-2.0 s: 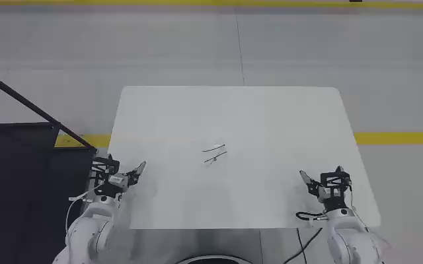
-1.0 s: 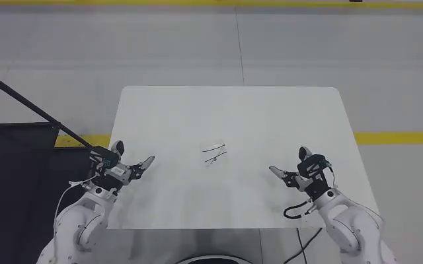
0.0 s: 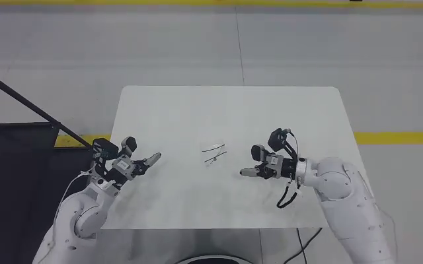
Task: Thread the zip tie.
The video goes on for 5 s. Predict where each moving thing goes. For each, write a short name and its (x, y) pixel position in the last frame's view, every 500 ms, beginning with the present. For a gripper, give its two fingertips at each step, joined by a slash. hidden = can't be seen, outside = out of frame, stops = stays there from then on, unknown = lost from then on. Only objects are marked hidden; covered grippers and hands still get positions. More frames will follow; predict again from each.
black zip tie: (215, 157) (215, 157) (215, 157) (215, 157) (215, 157) (215, 157) (216, 158) (218, 159) (215, 171) (213, 183) (209, 189)
robot's left gripper: (130, 138)/(161, 156) (131, 140)/(160, 158) (134, 141)/(163, 158) (134, 141)/(163, 158) (133, 141)/(163, 158) (133, 141)/(163, 158) (133, 141)/(163, 158) (142, 143)/(168, 162) (167, 155)/(179, 186) (177, 160)/(185, 192) (191, 168)/(191, 198)
robot's right gripper: (241, 174)/(253, 150) (237, 166)/(247, 149) (224, 158)/(240, 150) (224, 152)/(234, 150) (224, 151)/(231, 150) (223, 150)/(228, 149) (225, 149)/(225, 149) (231, 149)/(231, 149) (224, 166)/(224, 166) (225, 176)/(225, 176) (220, 181)/(220, 181)

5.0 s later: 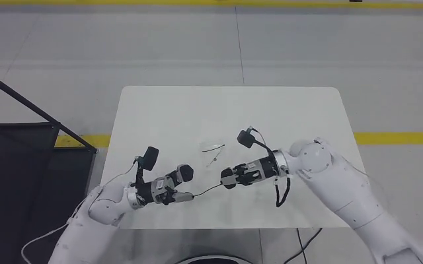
black zip tie: (209, 189) (207, 185) (205, 184) (204, 184) (203, 184) (200, 180) (196, 171) (196, 168) (197, 164) stops
robot's left gripper: (191, 168)/(191, 198) (197, 174)/(194, 198) (200, 181)/(199, 194) (201, 184)/(200, 192) (200, 187)/(200, 187) (197, 180)/(197, 181) (194, 172)/(194, 172) (195, 171)/(195, 171) (197, 165)/(197, 165) stops
robot's right gripper: (220, 181)/(220, 181) (219, 177)/(219, 176) (217, 176)/(217, 175) (215, 176)/(215, 176) (215, 176)/(215, 176) (218, 175)/(218, 167) (218, 173)/(220, 157) (214, 174)/(218, 157) (206, 165)/(209, 157) (201, 160)/(203, 156) (201, 159)/(201, 159)

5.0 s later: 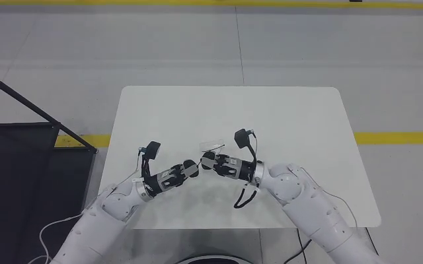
black zip tie: (198, 165) (198, 164) (203, 168) (201, 169) (199, 170) (198, 169) (189, 155) stops
robot's left gripper: (198, 165)/(198, 165) (194, 160)/(194, 169) (190, 165)/(188, 188) (196, 168)/(196, 182) (200, 170)/(200, 176) (199, 172)/(199, 172) (191, 155)/(191, 155) (192, 152)/(192, 153) stops
robot's right gripper: (201, 159)/(201, 159) (202, 158)/(202, 157) (202, 165)/(202, 165) (200, 167)/(200, 166) (198, 168)/(198, 167) (198, 166)/(198, 165) (208, 177)/(212, 162) (203, 185)/(207, 169) (194, 177)/(195, 173) (192, 171)/(193, 169) (191, 172)/(192, 170)

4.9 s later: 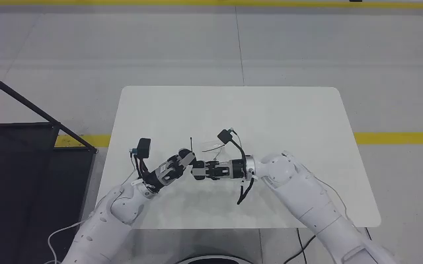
black zip tie: (192, 153) (192, 152) (191, 152) (191, 152) (198, 157) (203, 162) (203, 162) (203, 162) (202, 166) stops
robot's left gripper: (194, 152)/(194, 152) (194, 152)/(194, 152) (194, 152)/(194, 152) (194, 152)/(194, 152) (199, 157)/(199, 157) (204, 162)/(204, 163) (205, 163)/(205, 163) (203, 157)/(206, 167) (196, 152)/(200, 173) (202, 159)/(203, 165) (203, 162)/(203, 162)
robot's right gripper: (191, 172)/(192, 170) (191, 172)/(192, 171) (189, 175)/(190, 173) (189, 172)/(190, 170) (213, 152)/(215, 147) (205, 150)/(207, 147) (203, 149)/(204, 148) (203, 149)/(203, 149) (202, 154)/(202, 154) (200, 156)/(200, 156) (199, 156)/(199, 156)

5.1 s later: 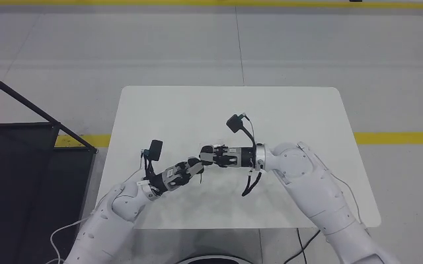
black zip tie: (201, 168) (198, 163) (194, 156) (196, 157) (197, 157) (200, 157) (205, 156) (207, 159) (205, 164) (203, 168) (203, 169)
robot's left gripper: (203, 162)/(203, 162) (201, 158)/(201, 158) (195, 149)/(195, 149) (198, 150)/(198, 150) (198, 149)/(198, 150) (198, 149)/(199, 151) (200, 152)/(200, 160) (198, 154)/(198, 163) (200, 158)/(199, 167) (203, 159)/(202, 166) (204, 161)/(203, 166)
robot's right gripper: (199, 155)/(199, 155) (201, 154)/(204, 149) (210, 170)/(213, 163) (199, 172)/(204, 162) (197, 170)/(199, 167) (199, 168)/(199, 168) (206, 168)/(206, 168) (209, 175)/(209, 175) (207, 180)/(207, 180) stops

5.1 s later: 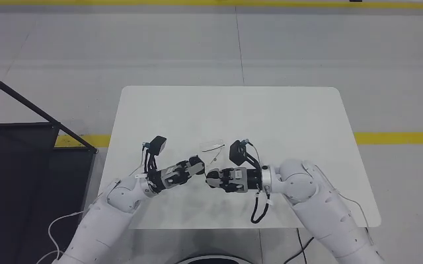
black zip tie: (203, 169) (203, 169) (199, 167) (194, 165) (190, 164) (185, 163) (185, 164) (185, 164) (186, 159) (187, 154) (191, 155)
black zip tie: (213, 148) (213, 148) (213, 148) (213, 148) (213, 148) (213, 148) (213, 148) (213, 148) (217, 143) (225, 140) (231, 151)
robot's left gripper: (204, 161)/(204, 165) (204, 162)/(203, 163) (203, 162)/(203, 163) (201, 159)/(201, 160) (190, 156)/(190, 156) (182, 155)/(183, 155) (185, 156)/(185, 156) (185, 156)/(185, 156) (182, 151)/(182, 152) (189, 149)/(189, 149) (191, 149)/(192, 150)
robot's right gripper: (205, 180)/(206, 180) (205, 181)/(205, 181) (205, 181)/(205, 181) (204, 182)/(206, 177) (216, 154)/(231, 145) (217, 145)/(230, 142) (218, 144)/(228, 142) (221, 144)/(224, 143) (225, 136)/(225, 136) (239, 140)/(239, 140) (246, 152)/(246, 152)

